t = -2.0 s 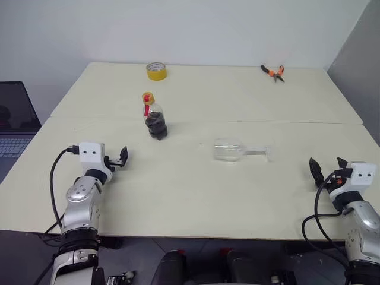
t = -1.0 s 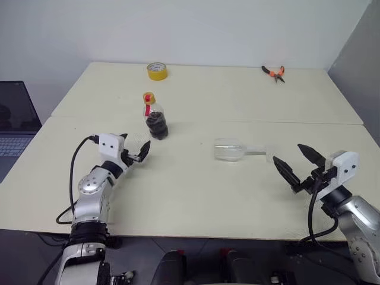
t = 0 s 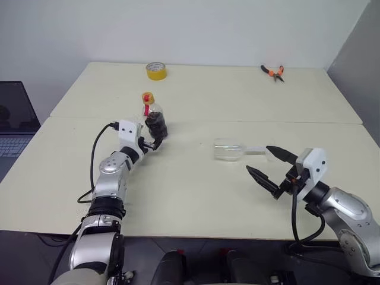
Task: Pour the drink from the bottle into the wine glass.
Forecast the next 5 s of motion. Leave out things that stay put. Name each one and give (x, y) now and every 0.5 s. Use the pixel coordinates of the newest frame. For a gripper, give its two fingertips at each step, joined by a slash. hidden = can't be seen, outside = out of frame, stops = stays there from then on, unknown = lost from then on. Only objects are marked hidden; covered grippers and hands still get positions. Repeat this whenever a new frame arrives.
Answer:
plastic bottle of dark drink: (154, 118) (154, 118) (154, 118) (155, 117) (167, 126) (179, 136) (181, 136) stops
yellow bottle cap: (148, 98) (148, 98) (148, 98) (147, 97) (167, 110) (184, 122) (189, 123) (192, 123) (191, 123) (189, 125) (189, 127)
left gripper: (143, 125)/(164, 131) (148, 119)/(169, 126) (151, 118)/(173, 123) (150, 117)/(166, 121) (162, 127)/(176, 133) (174, 136)/(185, 142) (176, 136)/(188, 143) (178, 136)/(190, 143) (177, 136)/(189, 143) stops
right gripper: (246, 165)/(266, 147) (239, 165)/(257, 144) (234, 164)/(252, 143) (232, 164)/(249, 143) (226, 140)/(248, 124) (191, 129)/(214, 117) (178, 123)/(202, 115) (179, 121)/(197, 114) (182, 122)/(190, 116) (179, 128)/(188, 115) (178, 132)/(191, 115)

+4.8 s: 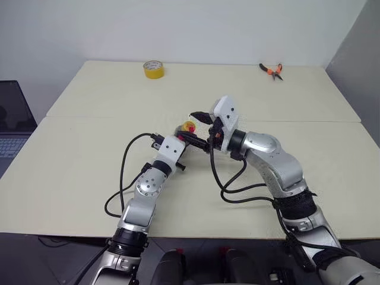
left gripper: (175, 138)/(187, 145) (176, 138)/(188, 144) (177, 137)/(189, 143) (178, 137)/(190, 142) (177, 136)/(190, 142) (177, 135)/(191, 141) stops
right gripper: (177, 132)/(190, 114) (180, 131)/(193, 117) (183, 129)/(195, 120) (183, 128)/(195, 121) (183, 128)/(192, 118) (184, 132)/(196, 113) (181, 128)/(200, 107) (184, 126)/(206, 107) (193, 131)/(214, 113) (186, 130)/(207, 111) (184, 124)/(206, 108)

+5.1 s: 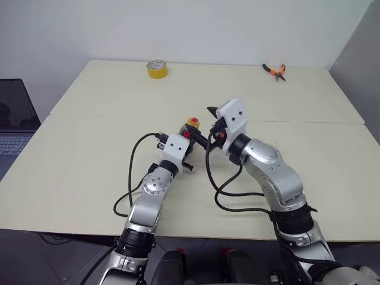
plastic bottle of dark drink: (187, 137) (187, 136) (187, 136) (188, 137) (188, 135) (188, 135) (188, 135) (188, 135) (187, 133) (185, 131) (185, 129)
yellow bottle cap: (192, 124) (191, 124) (192, 123) (195, 125) (192, 123) (193, 123) (193, 122) (194, 119) (234, 124) (297, 160) (299, 177)
right gripper: (185, 123)/(207, 107) (191, 131)/(212, 114) (181, 124)/(202, 107) (187, 123)/(210, 108) (204, 133)/(224, 118) (191, 129)/(211, 115) (185, 125)/(206, 114) (186, 119)/(200, 115) (225, 123)/(239, 119) (288, 157)/(302, 156) (290, 175)/(314, 174)

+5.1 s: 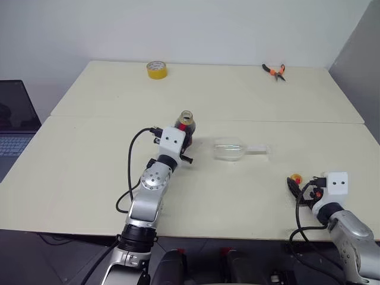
plastic bottle of dark drink: (185, 129) (175, 126) (159, 121) (152, 118) (151, 118) (150, 119) (151, 119) (150, 120) (147, 121) stops
clear wine glass: (240, 150) (240, 150) (240, 150) (240, 150) (240, 150) (240, 150) (240, 150) (240, 150) (238, 147) (227, 125) (204, 131)
left gripper: (178, 129)/(192, 135) (167, 127)/(182, 131) (151, 121)/(166, 123) (144, 117)/(160, 120) (142, 119)/(165, 122) (136, 145)/(161, 148) (154, 153)/(173, 164) (179, 150)/(191, 170) (177, 148)/(188, 169) (160, 140)/(170, 160) (154, 132)/(164, 153)
right gripper: (287, 177)/(313, 176) (270, 154)/(297, 146) (214, 150)/(235, 133) (204, 152)/(223, 134) (209, 156)/(229, 137) (236, 172)/(256, 153) (243, 165)/(259, 142) (245, 160)/(254, 133) (246, 150)/(247, 142) (232, 132)/(236, 126) (201, 141)/(208, 139)

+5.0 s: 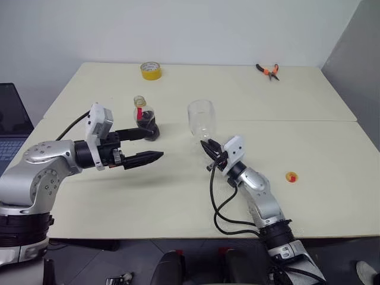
clear wine glass: (204, 131) (199, 135) (202, 136) (204, 137) (207, 138) (207, 138) (206, 138) (207, 139) stops
left gripper: (154, 132)/(164, 153) (153, 131)/(162, 153) (150, 131)/(160, 152) (148, 131)/(158, 152) (148, 131)/(158, 154) (149, 132)/(160, 154) (143, 128)/(159, 147) (119, 123)/(144, 132) (123, 121)/(147, 128) (136, 119)/(158, 126) (142, 115)/(162, 121)
right gripper: (201, 141)/(208, 139) (197, 145)/(205, 143) (194, 152)/(210, 142) (195, 159)/(212, 145) (197, 162)/(214, 147) (201, 164)/(218, 148) (215, 171)/(232, 149) (226, 172)/(242, 147) (223, 169)/(239, 142) (221, 170)/(237, 141) (221, 168)/(238, 139)

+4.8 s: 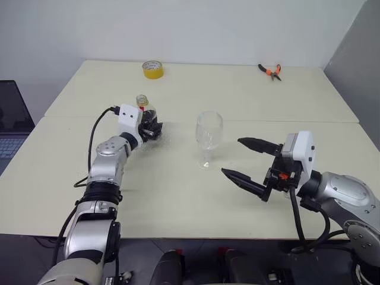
plastic bottle of dark drink: (148, 118) (150, 113) (173, 106) (189, 99) (189, 96) (189, 94) (190, 93) (191, 91) (192, 90) stops
left gripper: (141, 116)/(163, 123) (144, 113)/(161, 118) (168, 103)/(181, 111) (186, 94)/(195, 105) (189, 89)/(193, 103) (192, 86)/(191, 101) (195, 85)/(189, 100) (199, 83)/(188, 98) (201, 82)/(188, 97) stops
right gripper: (221, 169)/(237, 140) (221, 166)/(238, 137) (220, 159)/(240, 133) (220, 149)/(242, 126) (218, 147)/(240, 125) (216, 148)/(237, 125) (215, 148)/(236, 126) (213, 148)/(234, 126) stops

